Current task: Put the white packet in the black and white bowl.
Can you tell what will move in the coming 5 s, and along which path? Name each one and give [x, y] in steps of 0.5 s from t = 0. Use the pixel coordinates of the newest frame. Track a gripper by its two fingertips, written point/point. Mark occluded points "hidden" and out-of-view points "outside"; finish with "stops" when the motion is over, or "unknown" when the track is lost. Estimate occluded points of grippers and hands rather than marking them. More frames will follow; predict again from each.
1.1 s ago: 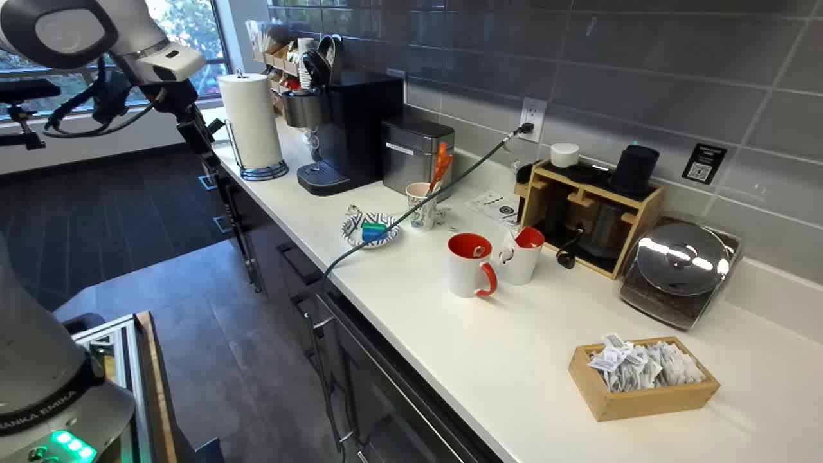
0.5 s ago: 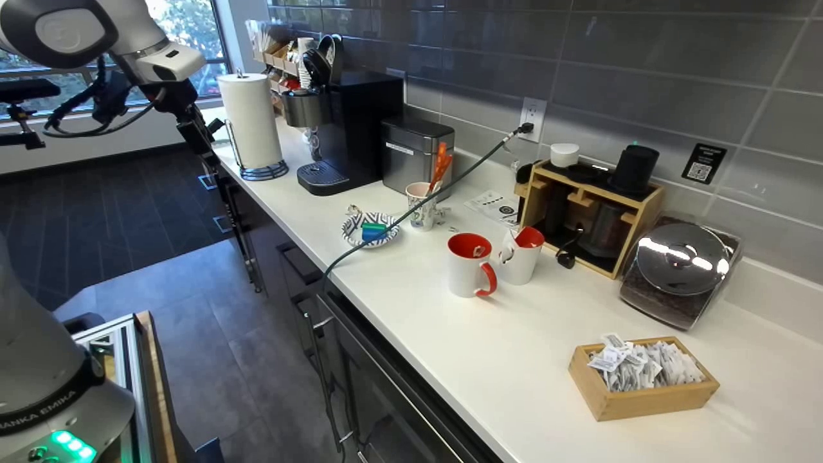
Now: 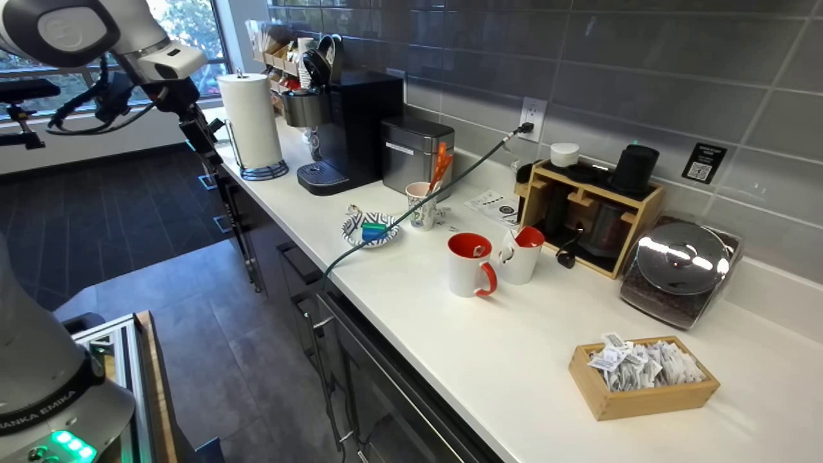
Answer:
small white packet: [354, 211] [354, 211] [354, 211] [354, 211] [354, 211] [354, 211] [354, 211] [355, 205] [357, 196] [359, 194] [361, 223]
gripper: [222, 165]/[216, 146] [273, 157]/[255, 144] [296, 156]/[273, 145] [326, 153]/[299, 150] [364, 181]/[335, 181] [367, 188]/[339, 187] [367, 210]/[338, 208] [363, 219]/[348, 217] [361, 196]/[358, 197] [368, 192]/[364, 192] [368, 216]/[361, 214]

